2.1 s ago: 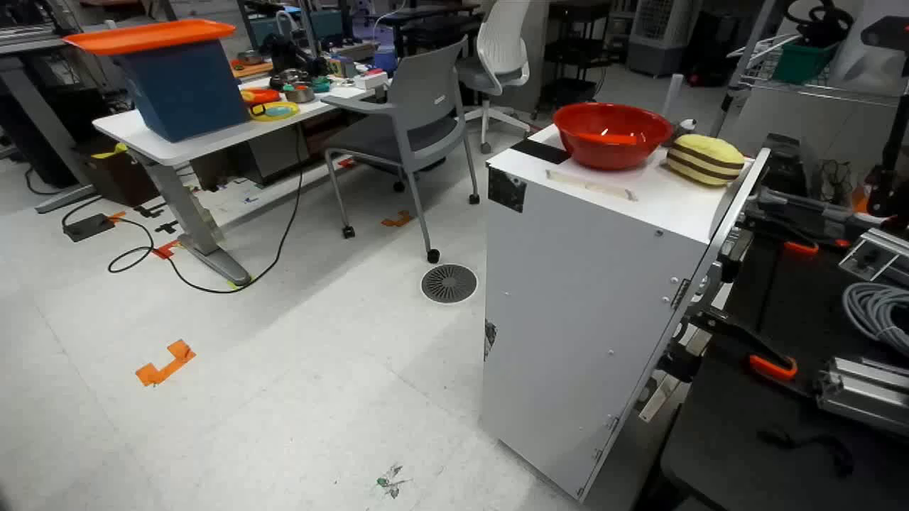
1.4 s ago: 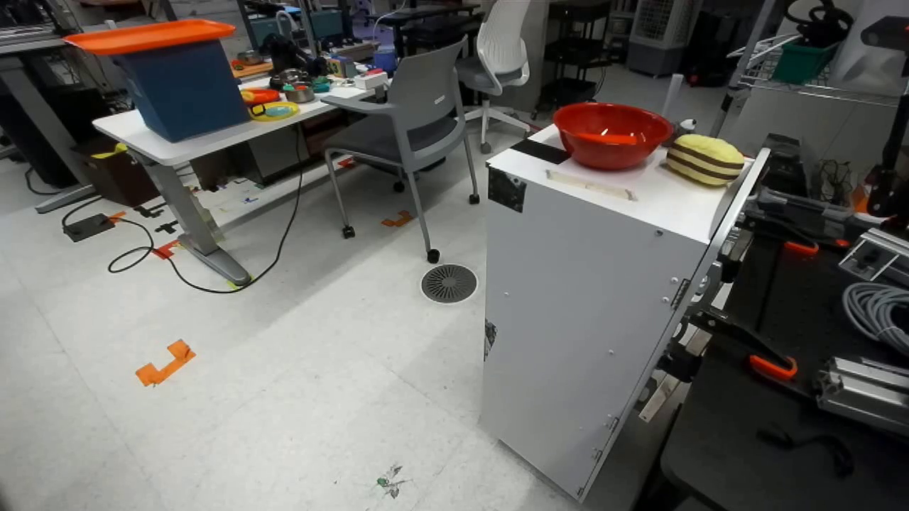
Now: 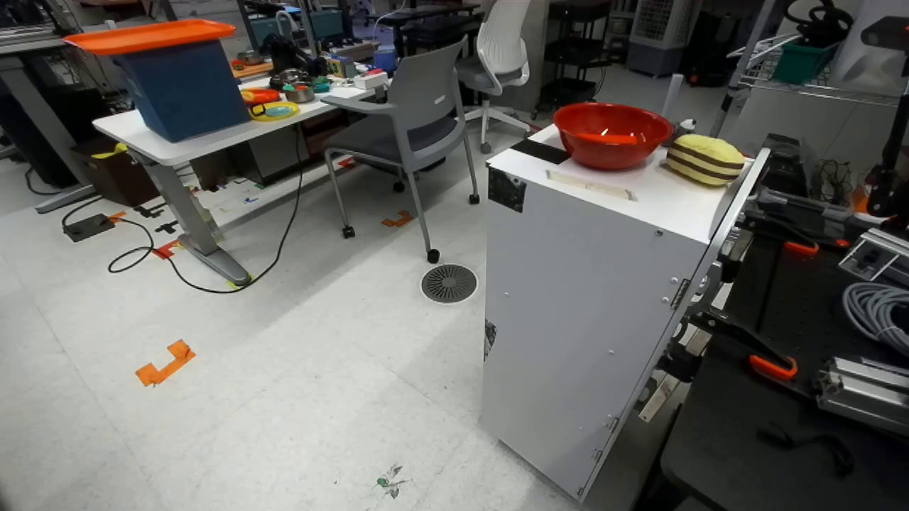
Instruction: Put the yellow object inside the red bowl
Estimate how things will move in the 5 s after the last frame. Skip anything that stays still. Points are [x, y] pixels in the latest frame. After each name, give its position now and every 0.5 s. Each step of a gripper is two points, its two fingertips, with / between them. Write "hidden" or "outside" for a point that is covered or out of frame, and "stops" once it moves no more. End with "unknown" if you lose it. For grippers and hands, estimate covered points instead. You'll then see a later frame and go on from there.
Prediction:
black robot gripper: outside outside outside outside [820, 38]/[784, 11] [774, 50]/[764, 27] [747, 56]/[737, 38] [741, 64]/[718, 50] [733, 92]/[719, 68] [731, 102]/[718, 76] [727, 84]/[714, 65]

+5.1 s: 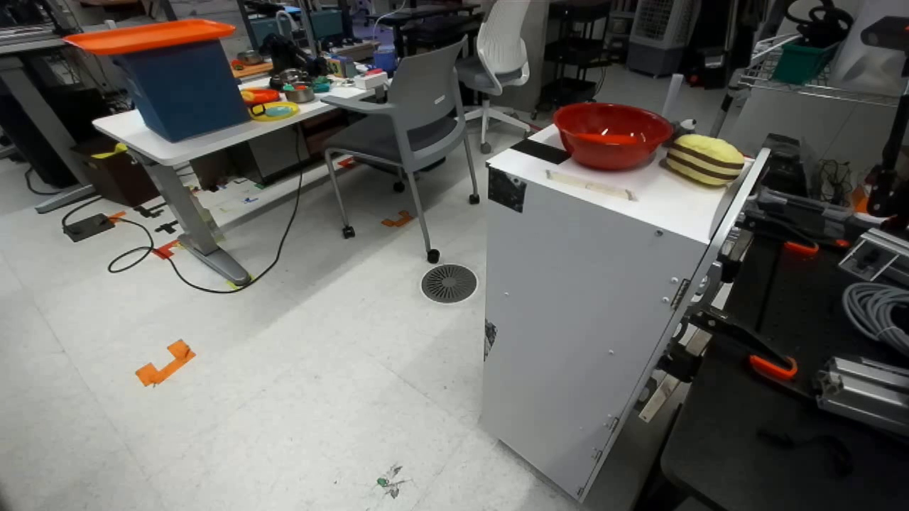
red bowl: [612, 135] [612, 135] [612, 135] [609, 134] [606, 134] [602, 133] [594, 132] stops
black robot gripper: [726, 80]/[713, 62] [724, 81]/[713, 65] [717, 88]/[704, 69] [701, 105]/[700, 82] [683, 122]/[697, 96] [666, 139]/[693, 110] [654, 138]/[684, 111] [643, 137]/[674, 104] [643, 137]/[674, 99] [652, 139]/[684, 96] [662, 140]/[693, 93]

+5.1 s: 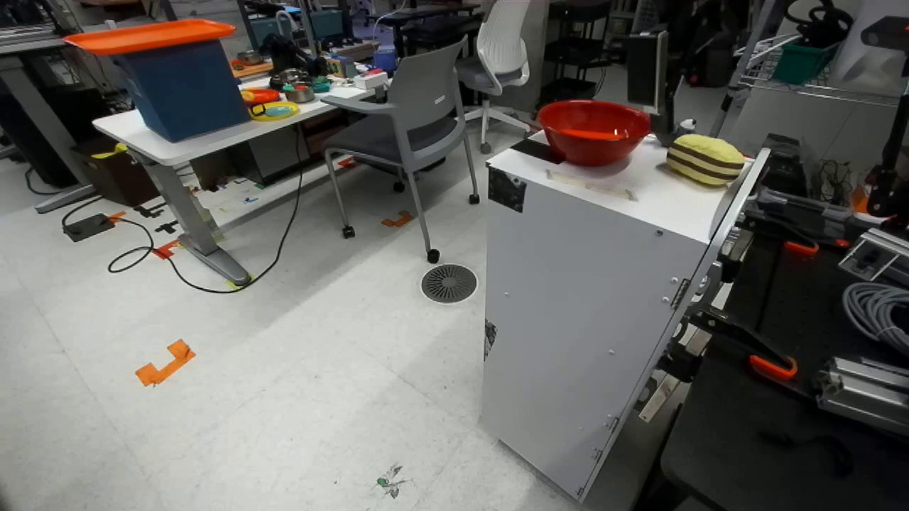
black robot gripper: [663, 141]/[695, 92] [681, 129]/[713, 90] [698, 117]/[731, 87] [674, 117]/[713, 85] [645, 119]/[690, 82] [624, 117]/[665, 81] [620, 116]/[657, 82] [642, 116]/[680, 87] [675, 114]/[716, 84] [694, 118]/[748, 86] [706, 125]/[766, 94]

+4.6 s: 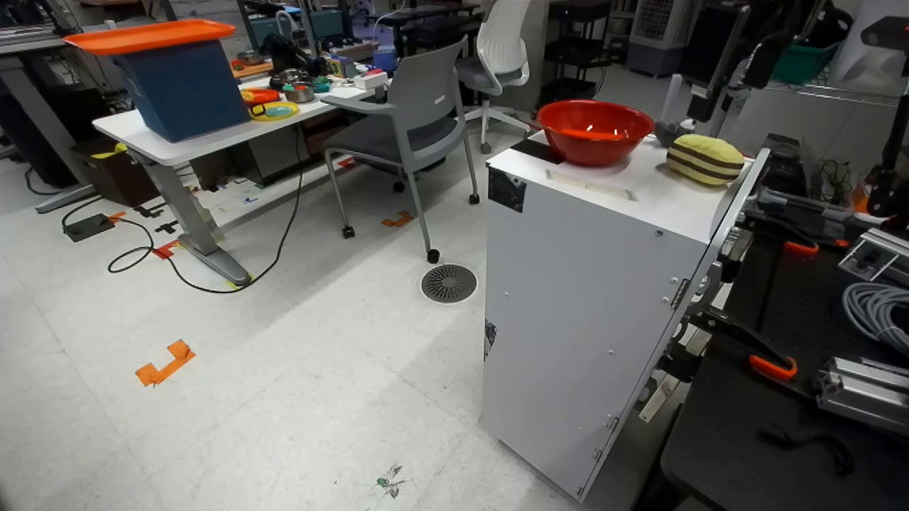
black robot gripper: [697, 119]/[754, 87] [708, 126]/[769, 96] [718, 128]/[781, 100] [724, 125]/[786, 96] [717, 117]/[773, 87] [710, 109]/[761, 78] [701, 121]/[752, 95] [698, 137]/[751, 118] [701, 140]/[751, 127] [694, 144]/[739, 134] [691, 149]/[727, 135]

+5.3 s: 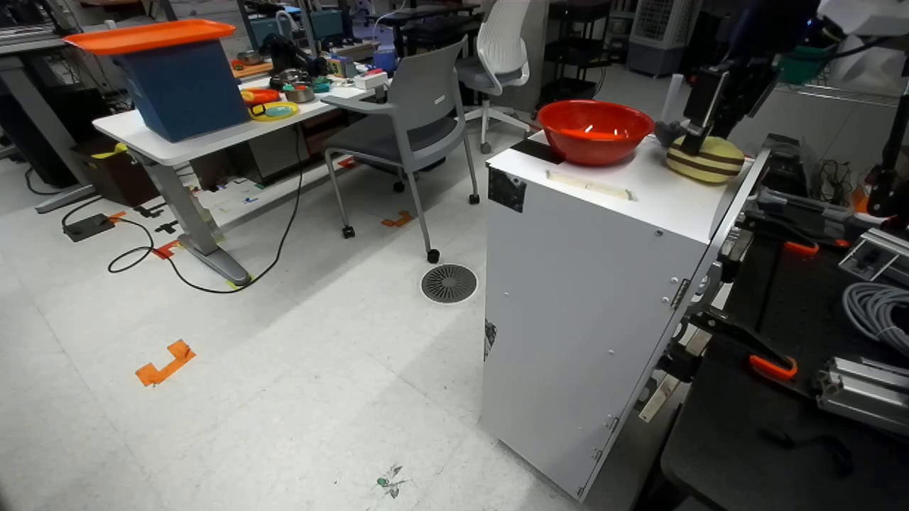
yellow striped plush cake: [704, 159] [703, 154] [703, 153] [708, 151] [719, 143] [733, 131] [755, 111] [765, 81] [773, 50] [723, 55] [663, 65]
black robot gripper: [689, 152]/[720, 136] [692, 151]/[709, 137] [693, 150]/[707, 138] [698, 149]/[712, 136] [709, 140]/[723, 127] [722, 129]/[736, 116] [743, 109]/[757, 96] [751, 80]/[765, 68] [756, 50]/[770, 39] [707, 56]/[721, 45] [649, 68]/[663, 55]

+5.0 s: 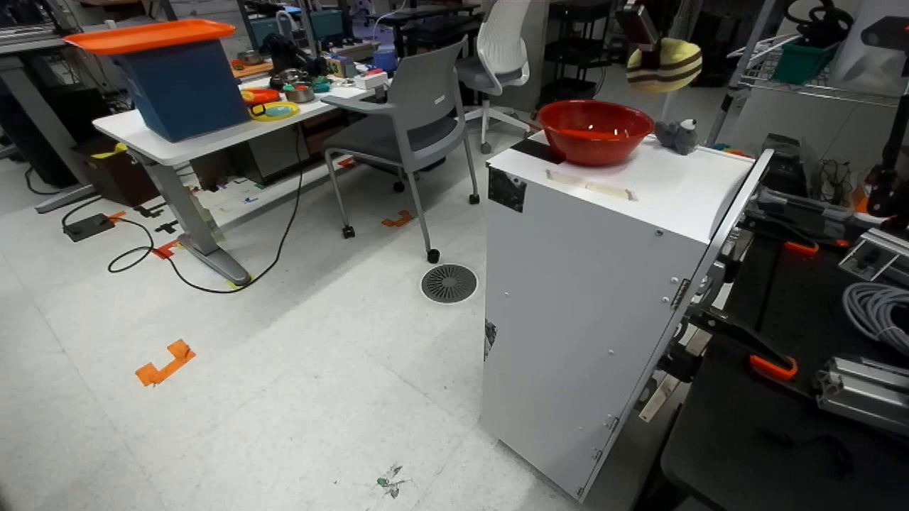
yellow striped plush cake: [663, 65] [636, 99] [595, 124] [588, 125] stops
black robot gripper: [649, 68]/[663, 55] [632, 68]/[661, 48] [621, 54]/[668, 36] [621, 57]/[669, 40] [632, 72]/[679, 53] [643, 86]/[688, 66] [652, 92]/[698, 70] [661, 98]/[707, 75] [667, 102]/[714, 78] stops

